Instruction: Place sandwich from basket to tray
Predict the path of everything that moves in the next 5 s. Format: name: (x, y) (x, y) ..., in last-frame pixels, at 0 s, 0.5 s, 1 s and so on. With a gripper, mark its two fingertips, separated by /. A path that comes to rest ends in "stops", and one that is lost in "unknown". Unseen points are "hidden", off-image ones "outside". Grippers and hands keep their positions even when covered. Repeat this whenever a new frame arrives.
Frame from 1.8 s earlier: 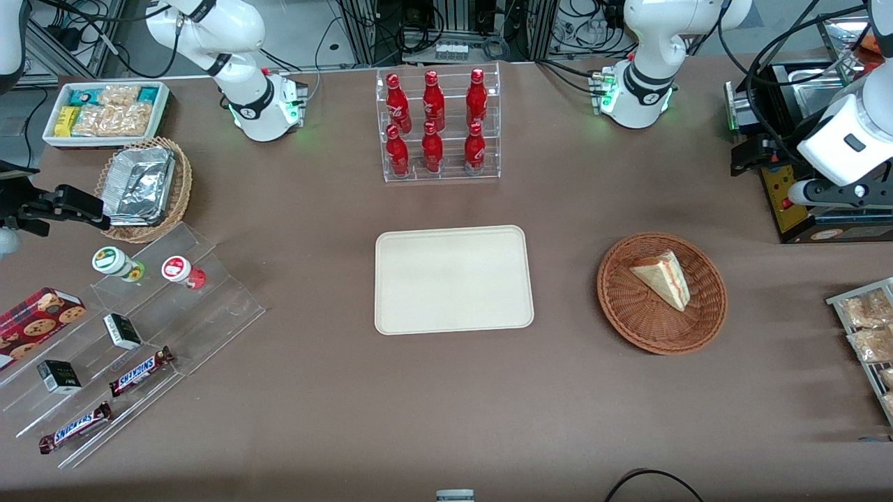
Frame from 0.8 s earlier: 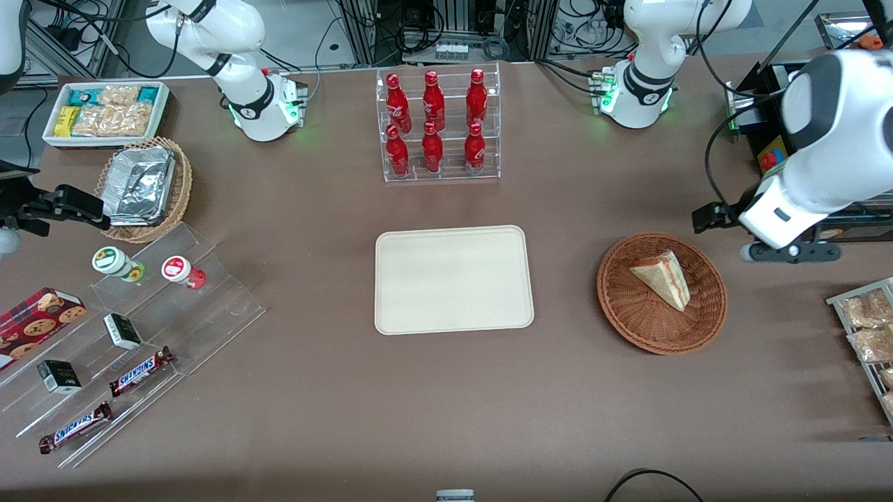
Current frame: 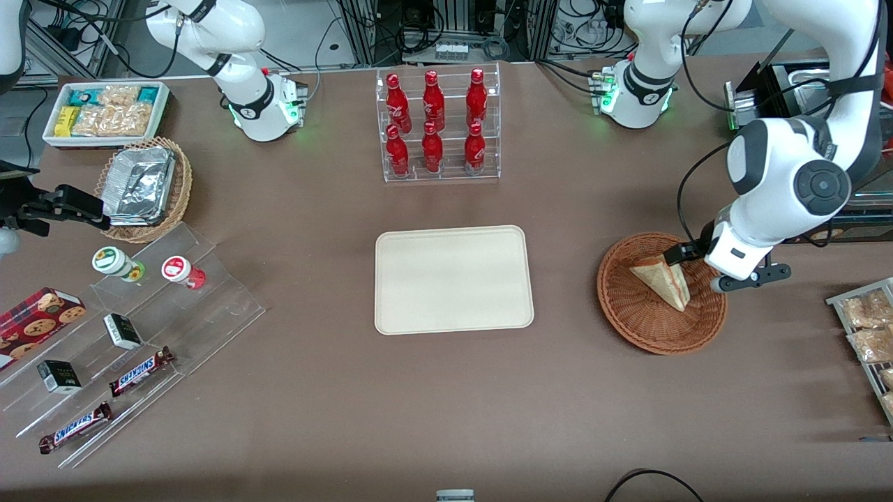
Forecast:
triangular sandwich: (663, 279) (663, 279) (663, 279) (663, 279) (663, 279) (662, 278) (640, 280) (582, 287) (518, 284) (474, 281) (456, 279)
gripper: (671, 261)/(711, 252) (663, 276)/(694, 254) (659, 279)/(686, 254) (653, 279)/(678, 255) (651, 281)/(670, 262) (658, 272)/(666, 265) (641, 270)/(648, 266) (580, 273)/(588, 270) (518, 269)/(526, 268) (469, 266)/(476, 265) (451, 266)/(459, 265)

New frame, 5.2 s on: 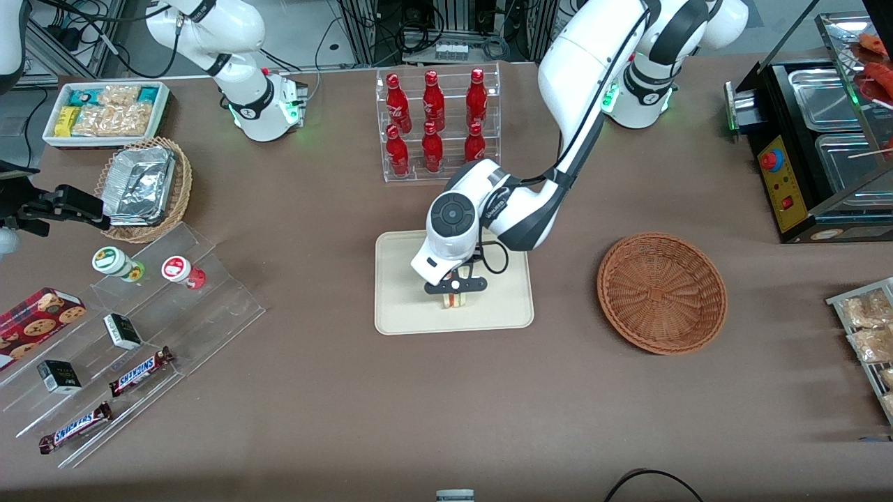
gripper: (449, 265)/(456, 264) (447, 266)/(454, 265) (442, 268)/(463, 265) (431, 271)/(467, 266) (432, 261)/(472, 255) (445, 248)/(489, 243) (529, 254)/(577, 259) (595, 246)/(644, 255) (628, 228)/(677, 236) (663, 218)/(715, 225) (670, 216)/(722, 222)

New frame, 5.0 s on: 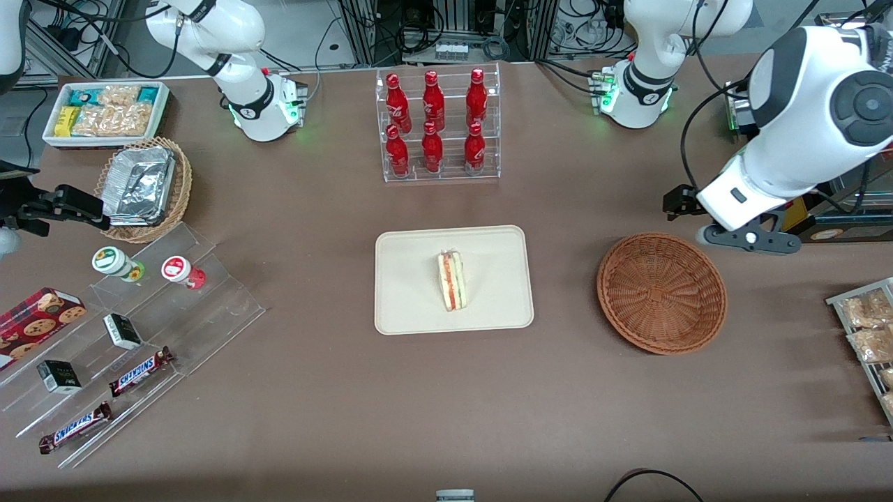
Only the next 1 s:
gripper: (671, 216)/(723, 222) (688, 209)/(740, 213) (716, 189)/(771, 192)

